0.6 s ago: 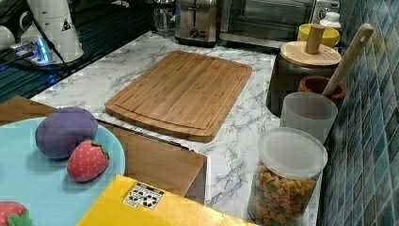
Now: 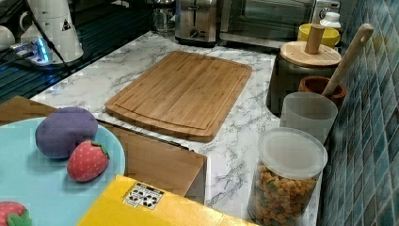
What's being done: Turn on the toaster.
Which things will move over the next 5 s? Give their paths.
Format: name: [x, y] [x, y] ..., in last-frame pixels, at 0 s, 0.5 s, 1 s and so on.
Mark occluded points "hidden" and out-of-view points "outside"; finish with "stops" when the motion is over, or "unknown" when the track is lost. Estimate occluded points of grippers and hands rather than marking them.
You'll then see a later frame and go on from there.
toaster lever: [193, 7] [193, 7] [193, 7] [193, 7] [193, 7] [193, 7] [193, 10] [193, 14] [193, 18] [193, 22] [193, 26]

